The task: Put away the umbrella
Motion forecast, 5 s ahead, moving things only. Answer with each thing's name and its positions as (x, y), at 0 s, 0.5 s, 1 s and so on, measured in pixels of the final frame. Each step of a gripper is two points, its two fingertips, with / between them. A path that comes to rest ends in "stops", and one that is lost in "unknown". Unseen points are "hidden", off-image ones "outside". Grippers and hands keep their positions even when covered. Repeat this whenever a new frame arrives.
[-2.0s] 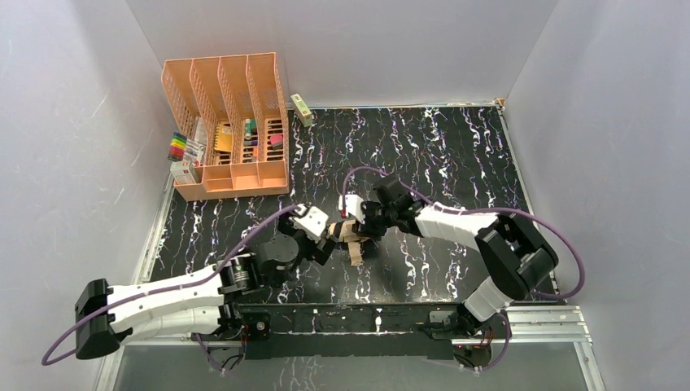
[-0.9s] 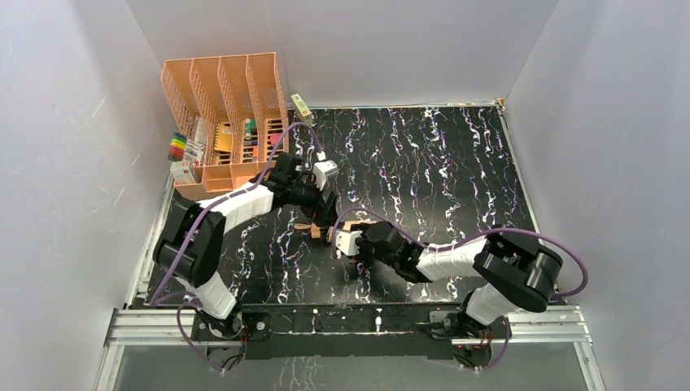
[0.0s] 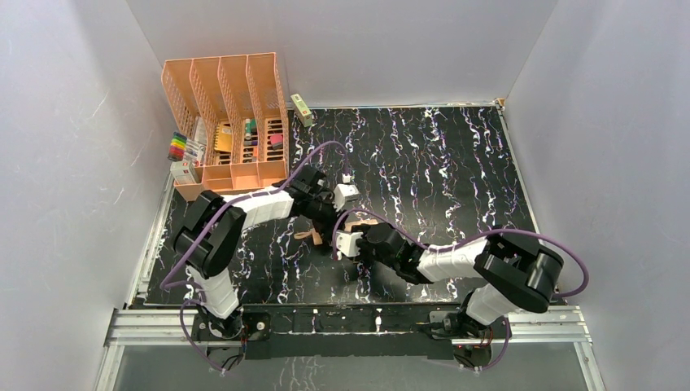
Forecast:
robot's left gripper: (339, 232)/(343, 240) (338, 236)/(344, 246) (334, 239)/(343, 245) (333, 242)/(343, 247) (333, 242)/(344, 247) (333, 242)/(344, 248) (334, 243)/(345, 248) (334, 243)/(345, 249) (336, 243)/(347, 248) (340, 243)/(350, 249) (343, 244)/(353, 250)
robot's right gripper: (359, 238)/(361, 226) (365, 246)/(372, 228) (375, 251)/(389, 250) (375, 245)/(386, 250) (368, 240)/(378, 244) (363, 241)/(371, 243) (361, 243)/(367, 245) (365, 241)/(367, 242) (370, 240)/(370, 240) stops

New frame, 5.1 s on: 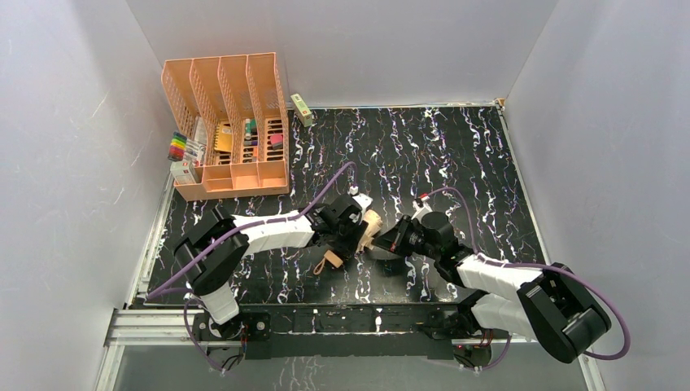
folded beige umbrella: (354, 240) (355, 240) (357, 241) (356, 247) (358, 267) (352, 250) stops
robot's left gripper: (342, 244)/(353, 250) (344, 245)/(354, 252) (345, 246)/(355, 253) (345, 245)/(355, 253) (345, 252)/(353, 260) (345, 263)/(349, 274) (338, 227)/(353, 248) (288, 239)/(309, 240) (293, 253)/(310, 255) (300, 240)/(316, 245) (300, 238)/(315, 244)
robot's right gripper: (372, 240)/(372, 240) (365, 235)/(365, 235) (362, 233)/(362, 233) (358, 231)/(359, 233) (367, 220)/(371, 225) (401, 222)/(410, 227) (401, 229)/(413, 232) (394, 236)/(406, 235) (387, 243)/(398, 242) (383, 248)/(396, 246) (382, 251)/(396, 246)

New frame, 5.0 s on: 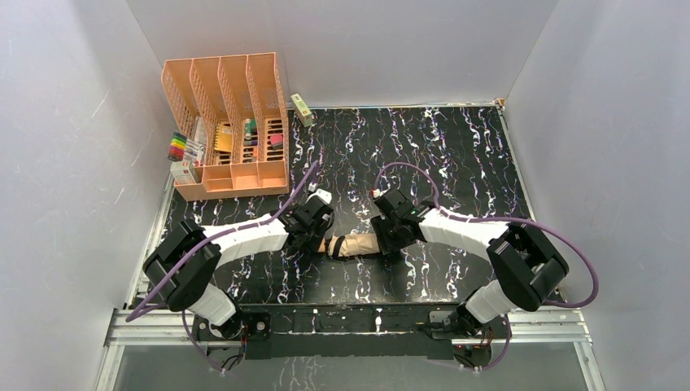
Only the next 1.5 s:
robot's left gripper: (301, 237)/(316, 243) (293, 233)/(314, 238) (261, 211)/(295, 209) (240, 226)/(275, 220)
robot's right gripper: (380, 251)/(393, 246) (381, 249)/(397, 244) (400, 212)/(431, 208) (423, 218)/(456, 215)

